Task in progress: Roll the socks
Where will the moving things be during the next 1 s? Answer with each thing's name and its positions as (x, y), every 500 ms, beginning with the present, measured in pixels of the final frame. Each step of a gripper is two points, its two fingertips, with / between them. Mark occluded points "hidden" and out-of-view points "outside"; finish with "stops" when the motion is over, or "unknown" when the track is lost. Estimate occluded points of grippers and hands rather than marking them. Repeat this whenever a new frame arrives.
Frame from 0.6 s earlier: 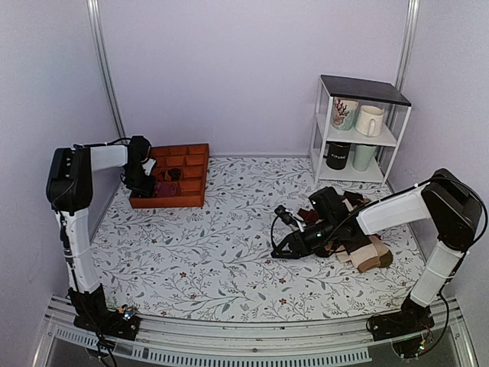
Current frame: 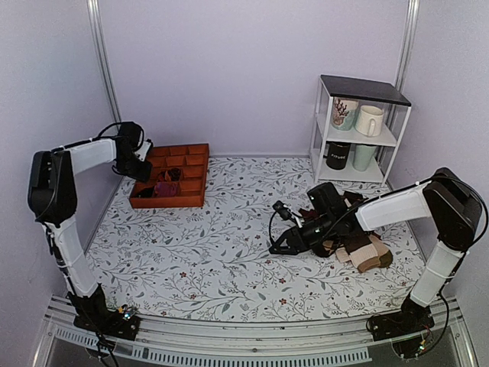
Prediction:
robot's left gripper: (135, 173)/(148, 178) (142, 165)/(168, 175) (159, 201)/(182, 210)
robot's right gripper: (271, 250)/(276, 247) (269, 232)/(285, 224) (282, 211)/(303, 206)

